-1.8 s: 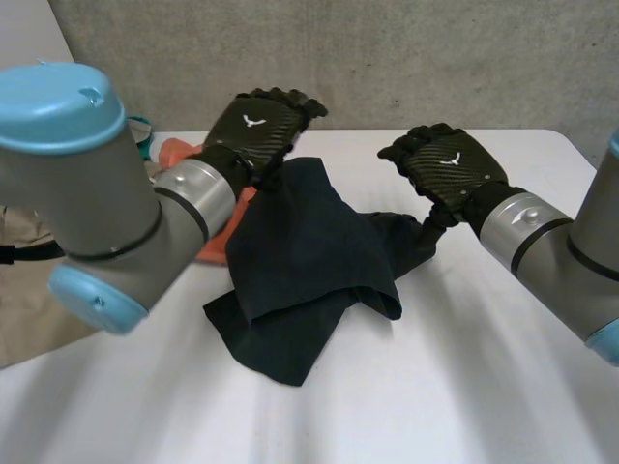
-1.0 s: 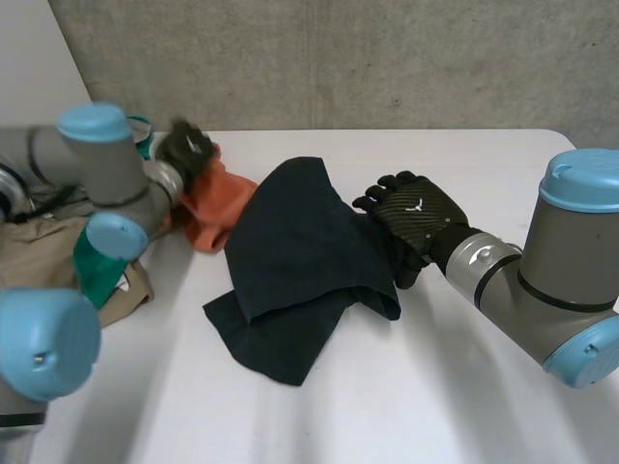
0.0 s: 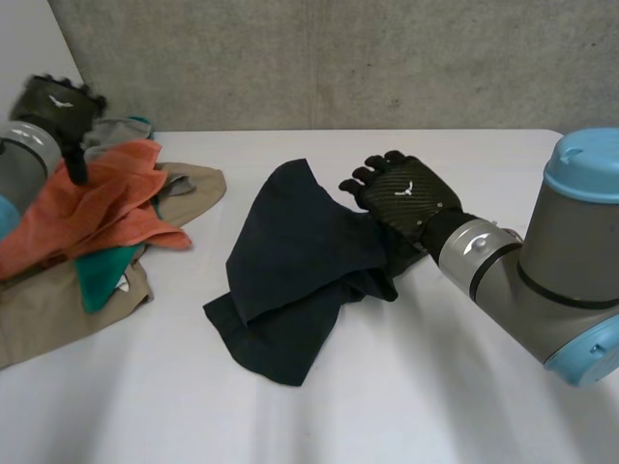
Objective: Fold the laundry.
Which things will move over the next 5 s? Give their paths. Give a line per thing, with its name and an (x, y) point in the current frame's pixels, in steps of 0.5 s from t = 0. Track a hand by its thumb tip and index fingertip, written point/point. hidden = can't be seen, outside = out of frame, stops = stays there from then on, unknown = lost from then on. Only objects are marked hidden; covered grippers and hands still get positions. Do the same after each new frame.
black shorts: (304, 269) (304, 269) (346, 215) (316, 248) (286, 281) (288, 241) (298, 181) (303, 203) (308, 244) (308, 255) (307, 246)
left black-gloved robot hand: (79, 181)/(103, 104) (278, 334)/(313, 246) (247, 135)/(259, 92) (219, 203)/(233, 135) (191, 270)/(206, 178) (169, 214)/(188, 143) (149, 128)/(172, 88) (165, 116)/(184, 59) (191, 123)/(203, 36) (205, 159)/(216, 75) (212, 216)/(225, 155)
right black-gloved robot hand: (395, 266)/(341, 187) (416, 269)/(370, 204) (481, 133)/(458, 89) (445, 196)/(408, 141) (409, 258)/(357, 193) (443, 200)/(398, 143) (495, 112)/(461, 68) (473, 114)/(453, 53) (433, 138)/(426, 53) (419, 172)/(412, 87) (422, 211)/(406, 143)

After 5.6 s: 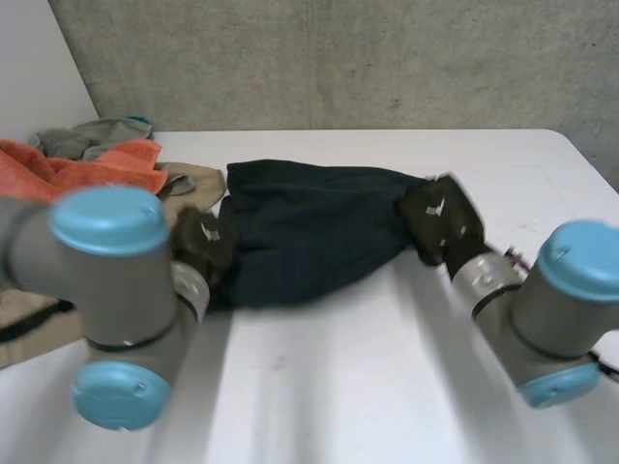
black shorts: (305, 235) (320, 170) (328, 161) (327, 237) (333, 305) (339, 329) (337, 326) (329, 322) (322, 312) (327, 309) (338, 325)
left black-gloved robot hand: (221, 283)/(237, 251) outside outside outside (213, 404)/(265, 330) (271, 299)/(317, 244) (295, 225)/(318, 200) (228, 245)/(251, 211) (187, 318)/(224, 245) (233, 445)/(263, 395) (207, 429)/(248, 363)
right black-gloved robot hand: (426, 259)/(399, 211) (466, 114)/(444, 80) (490, 89)/(467, 60) (490, 243)/(456, 204) (499, 357)/(453, 313) (499, 379)/(450, 335) (497, 376)/(448, 333) (483, 365)/(434, 324) (440, 310)/(407, 274) (455, 308)/(428, 266) (509, 373)/(457, 329)

